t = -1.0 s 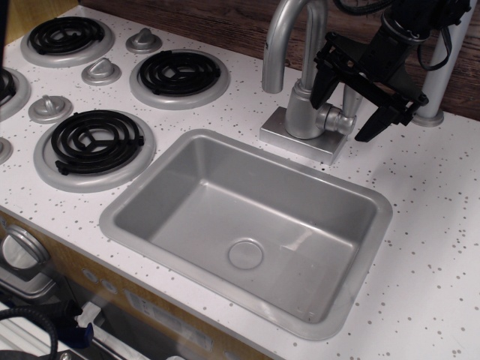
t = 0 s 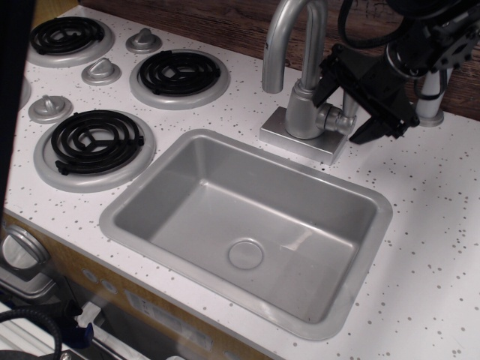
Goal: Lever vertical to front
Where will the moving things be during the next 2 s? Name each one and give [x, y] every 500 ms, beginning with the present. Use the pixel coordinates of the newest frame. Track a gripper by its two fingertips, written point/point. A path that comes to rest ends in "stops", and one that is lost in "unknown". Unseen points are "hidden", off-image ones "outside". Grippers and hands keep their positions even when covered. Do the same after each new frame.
silver faucet lever: [348, 103] [348, 103] [348, 103] [348, 105] [341, 117]
black robot gripper: [315, 105]/[352, 141] [319, 84]/[355, 117] [334, 67]/[362, 89] [345, 77]/[361, 87] [332, 107]/[348, 117]

